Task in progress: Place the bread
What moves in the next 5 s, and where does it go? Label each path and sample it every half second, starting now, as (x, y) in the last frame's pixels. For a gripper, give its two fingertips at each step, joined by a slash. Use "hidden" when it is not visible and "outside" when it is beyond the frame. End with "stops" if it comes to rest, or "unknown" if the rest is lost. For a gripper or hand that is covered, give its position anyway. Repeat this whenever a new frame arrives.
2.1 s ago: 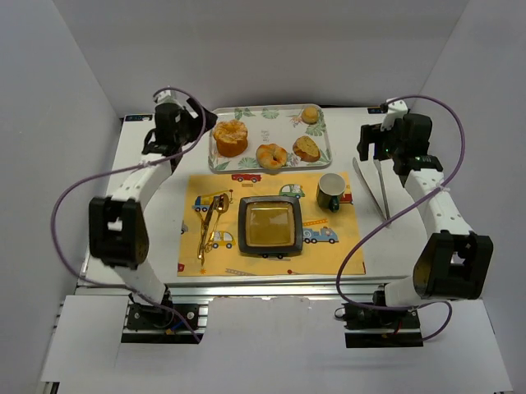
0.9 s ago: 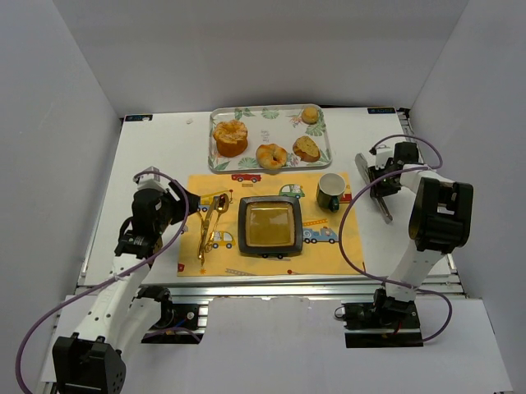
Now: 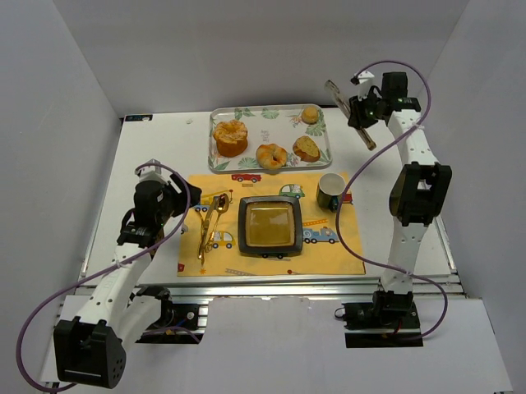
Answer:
metal tongs: (350, 115) (336, 117) (332, 122) (332, 126) (332, 127) (331, 126) (332, 126) (332, 125) (330, 119) (320, 172) (311, 218)
small round bun: (310, 115) (310, 115) (310, 115) (311, 116) (311, 117) (310, 117) (309, 116) (306, 112) (299, 103) (281, 168) (269, 230)
robot's left gripper: (183, 197)/(199, 189) (184, 193)/(200, 184) (186, 189)/(201, 179) (187, 188)/(202, 178) (187, 187)/(203, 178) (187, 187)/(203, 177) (187, 186)/(203, 177) (186, 184)/(201, 175) (185, 182)/(200, 172) (188, 185)/(202, 176) (187, 186)/(202, 178)
robot's right gripper: (348, 124)/(354, 121) (330, 127)/(337, 126) (331, 125)/(340, 124) (330, 133)/(340, 132) (330, 131)/(340, 130) (330, 132)/(340, 130) (331, 133)/(335, 133) (332, 133)/(335, 132) (327, 127)/(330, 126) (316, 228)/(316, 225) (312, 227)/(316, 218)

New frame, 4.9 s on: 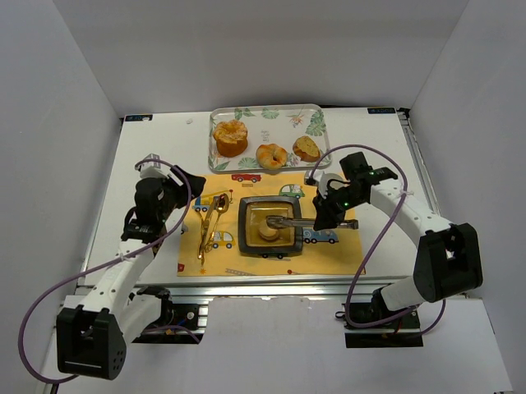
metal tongs: (311, 222) (308, 206) (299, 163) (295, 162) (294, 165) (294, 171) (293, 166) (298, 180) (307, 214) (322, 203) (368, 169)
golden bagel-shaped bread: (271, 156) (271, 156) (271, 156) (271, 156) (271, 156) (270, 155) (266, 154) (260, 167) (264, 208) (262, 213) (262, 213)
robot's left gripper: (188, 186)/(203, 178) (187, 187)/(201, 179) (187, 188)/(201, 180) (186, 189)/(201, 181) (186, 191)/(200, 183) (185, 190)/(200, 182) (185, 193)/(199, 185) (183, 193)/(198, 185) (183, 193)/(198, 185) (184, 193)/(199, 184) (205, 193)/(207, 192)
robot's right gripper: (314, 228)/(316, 224) (310, 213)/(314, 205) (298, 167)/(304, 161) (293, 170)/(303, 162) (292, 174)/(301, 167) (294, 178)/(297, 176) (293, 170)/(296, 168) (307, 212)/(308, 209) (309, 224)/(312, 216) (310, 212)/(312, 207) (375, 177)/(377, 177)

